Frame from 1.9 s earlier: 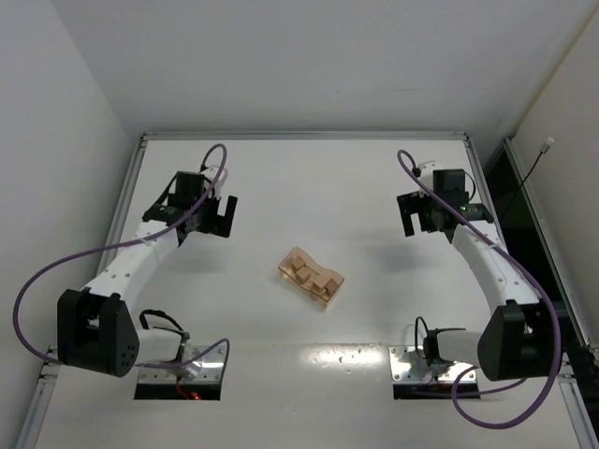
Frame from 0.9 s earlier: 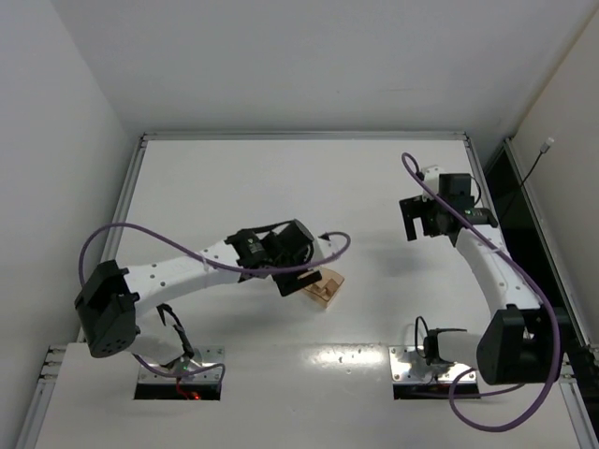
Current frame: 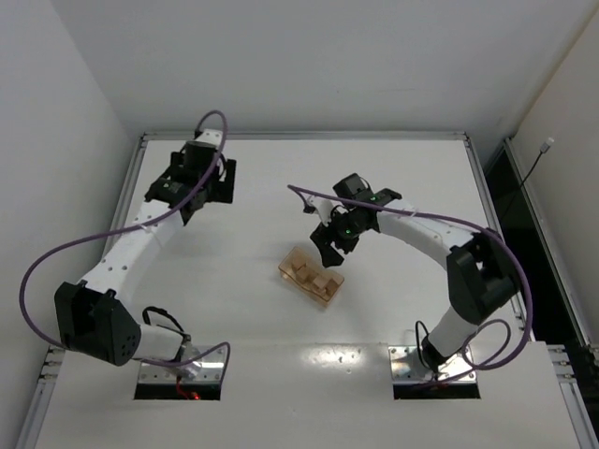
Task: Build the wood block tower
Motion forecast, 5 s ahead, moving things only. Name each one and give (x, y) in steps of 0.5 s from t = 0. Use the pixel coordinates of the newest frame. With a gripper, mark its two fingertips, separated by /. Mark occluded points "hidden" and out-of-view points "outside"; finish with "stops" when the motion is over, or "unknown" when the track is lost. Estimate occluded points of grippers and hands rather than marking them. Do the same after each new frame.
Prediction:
translucent amber plastic bin: (311, 277) (311, 277) (311, 277) (311, 277) (313, 275) (324, 238) (333, 206) (325, 215) (313, 221) (310, 211) (312, 194)
wooden cube: (298, 264) (298, 264) (298, 264) (298, 264) (298, 265) (311, 225) hidden hidden (295, 228) (289, 224) (293, 248)
wooden cube with letter: (303, 274) (303, 274) (303, 274) (303, 274) (305, 274) hidden hidden hidden (307, 225) (301, 219) hidden
wooden cube: (319, 283) (319, 283) (319, 283) (320, 282) (323, 280) hidden (327, 205) (325, 211) hidden hidden (309, 255)
wooden cube: (331, 287) (331, 287) (331, 287) (332, 287) (335, 284) (340, 251) hidden (347, 215) hidden hidden (304, 204)
wooden cube with letter: (317, 290) (317, 290) (317, 290) (318, 290) (320, 287) hidden hidden (337, 213) hidden hidden hidden
robot's left gripper: (191, 186)/(225, 191) (165, 188)/(199, 185) (168, 191)/(201, 189) (168, 192)/(201, 189) (168, 192)/(201, 189) (165, 195)/(197, 189) (143, 200)/(175, 190) (136, 204)/(168, 192) stops
robot's right gripper: (325, 264)/(334, 249) (329, 267)/(333, 260) (325, 264)/(329, 258) (326, 276)/(329, 271) (333, 275)/(333, 275) (347, 233)/(347, 233) (354, 206)/(354, 206) (340, 219)/(340, 219) (319, 215)/(319, 215) (317, 206)/(317, 206) (324, 187)/(324, 187)

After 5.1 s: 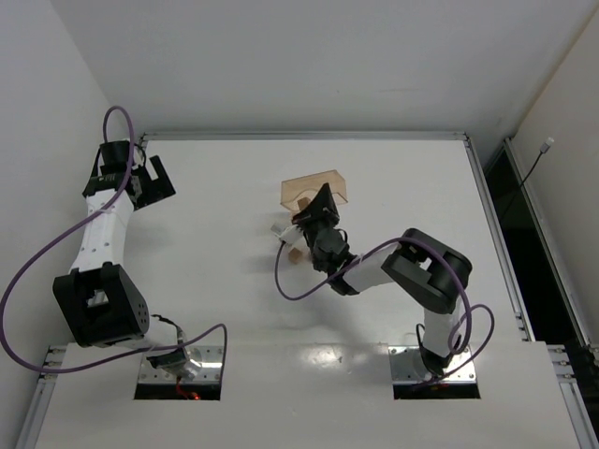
translucent amber plastic bin: (314, 190) (315, 183) (327, 192) (364, 187) (404, 181) (417, 181) stops
wooden cube: (295, 255) (252, 289) (242, 304) (238, 311) stops
wooden cube: (309, 255) (297, 265) stops
wooden cube: (304, 204) hidden (314, 237) stops
robot's left gripper: (141, 206)/(171, 194) (142, 209)/(172, 196) (156, 211)/(184, 201) (164, 215)/(191, 205) (167, 218)/(193, 209) (167, 218)/(194, 209) (199, 206)/(227, 209) (243, 254)/(261, 271) (237, 279)/(247, 299) (225, 304)/(231, 320) (234, 310)/(240, 324)
robot's right gripper: (325, 185)/(325, 185) (328, 177)/(328, 177) (356, 147)/(356, 147) (377, 198)/(377, 198) (426, 186)/(426, 186) (420, 193)/(442, 194) (403, 168)/(430, 160) (385, 182)/(409, 172) (385, 185)/(409, 174) stops

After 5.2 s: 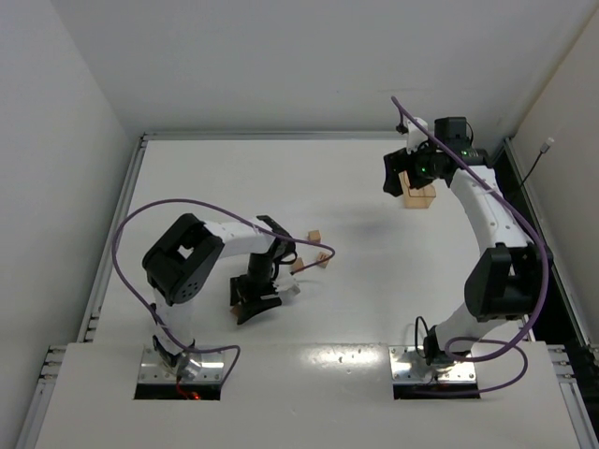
wooden cube: (238, 311) (241, 308) (244, 306) hidden hidden hidden hidden hidden (306, 242) (303, 241) (301, 240)
robot's left gripper: (235, 311)/(240, 325) (237, 315)/(240, 322) (266, 275)/(270, 281) (277, 237)/(283, 242) (282, 231)/(289, 235) (291, 234)/(297, 237) (298, 244)/(304, 248) (293, 247)/(303, 253) (301, 243)/(308, 246) (302, 241)/(308, 242) (299, 240)/(305, 240)
robot's right gripper: (384, 188)/(408, 176) (386, 188)/(409, 175) (386, 187)/(410, 175) (381, 190)/(405, 178) (377, 192)/(400, 181) (376, 193)/(399, 182) stops

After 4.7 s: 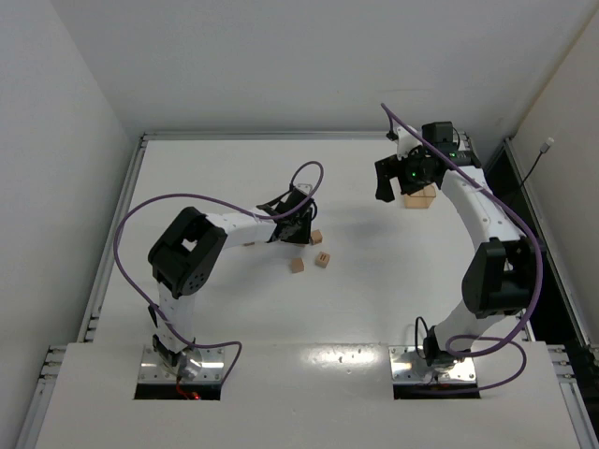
robot's left gripper: (300, 241)/(307, 241) (298, 240)/(305, 240) (290, 237)/(315, 239) (285, 239)/(314, 244) (303, 158)/(336, 163) (195, 168)/(226, 164) (197, 179)/(225, 174) (198, 180)/(224, 174) (199, 181)/(225, 176) (200, 183)/(226, 178) (201, 186)/(226, 180)
robot's right gripper: (377, 196)/(400, 185) (377, 197)/(400, 186) (377, 197)/(400, 186) (377, 197)/(400, 186) (366, 209)/(387, 196) (332, 237)/(345, 221) (326, 243)/(336, 226) (326, 241)/(332, 230) (328, 240)/(330, 235) (320, 224)/(320, 217) (313, 242)/(313, 236)

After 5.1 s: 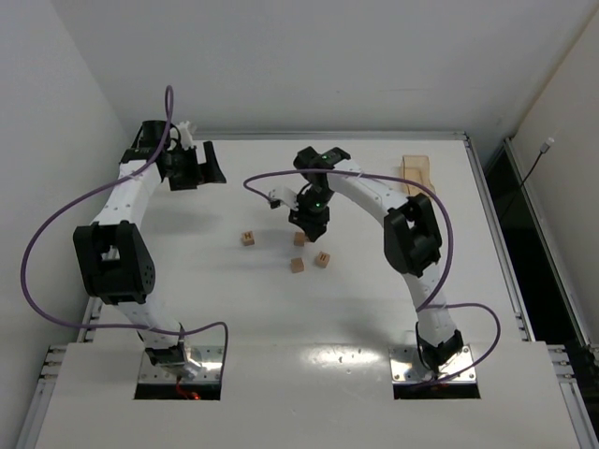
robot's left gripper: (201, 186)/(226, 180) (201, 186)/(226, 181) (201, 187)/(226, 181) (201, 187)/(227, 182) (201, 188)/(227, 182) (202, 187)/(227, 182) (210, 200)/(235, 197) (233, 226)/(250, 234) (246, 248)/(262, 254) (242, 251)/(258, 253) (251, 244)/(265, 245)
robot's right gripper: (311, 240)/(311, 234) (305, 240)/(306, 235) (300, 236)/(301, 231) (300, 238)/(300, 232) (300, 240)/(301, 234) (301, 250)/(303, 230) (303, 223)/(310, 195) (353, 216)/(370, 192) (357, 212)/(376, 190) stops

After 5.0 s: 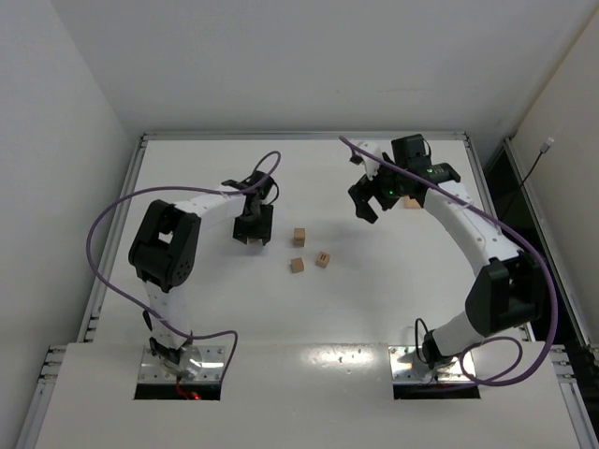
wooden cube with letter: (251, 238) (252, 237) (255, 235) (256, 230) (269, 216) (287, 215) (290, 222) (299, 230) stops
robot's left gripper: (251, 244)/(264, 244) (250, 239)/(267, 239) (254, 233)/(263, 233) (253, 231)/(260, 231) (272, 221)/(279, 222) (288, 213)/(292, 217) (293, 220)/(296, 226) (303, 229)/(306, 235) (306, 231)/(309, 236) (302, 226)/(305, 232) (302, 229)/(305, 233)
robot's right gripper: (357, 214)/(375, 192) (356, 216)/(374, 194) (355, 219)/(373, 197) (356, 219)/(373, 197) (356, 223)/(372, 201) (356, 223)/(373, 202) (366, 218)/(386, 200) (391, 203)/(415, 192) (397, 199)/(419, 191) (395, 201)/(416, 194) (394, 202)/(415, 195)

